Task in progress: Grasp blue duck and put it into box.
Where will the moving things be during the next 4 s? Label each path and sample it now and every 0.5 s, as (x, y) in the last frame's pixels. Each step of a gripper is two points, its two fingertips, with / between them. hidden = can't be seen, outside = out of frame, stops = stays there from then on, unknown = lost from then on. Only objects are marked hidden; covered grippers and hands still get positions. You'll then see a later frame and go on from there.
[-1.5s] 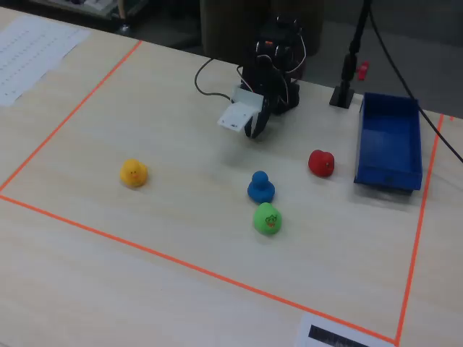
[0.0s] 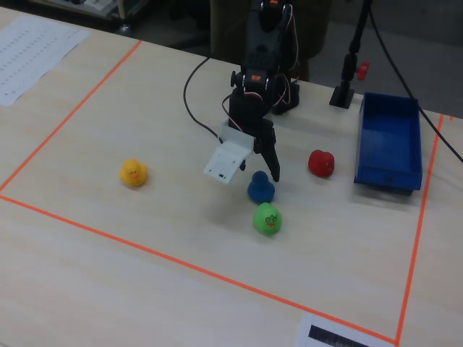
blue duck: (261, 188) (261, 188) (271, 156) hidden hidden (383, 163) stops
black robot gripper: (242, 171)/(277, 181) (248, 186)/(278, 195) (262, 155)/(279, 162) (381, 126)/(398, 128) (380, 135)/(409, 137) (306, 129)/(331, 131) (255, 133)/(263, 135) (252, 142)/(258, 143) (250, 137)/(257, 140)

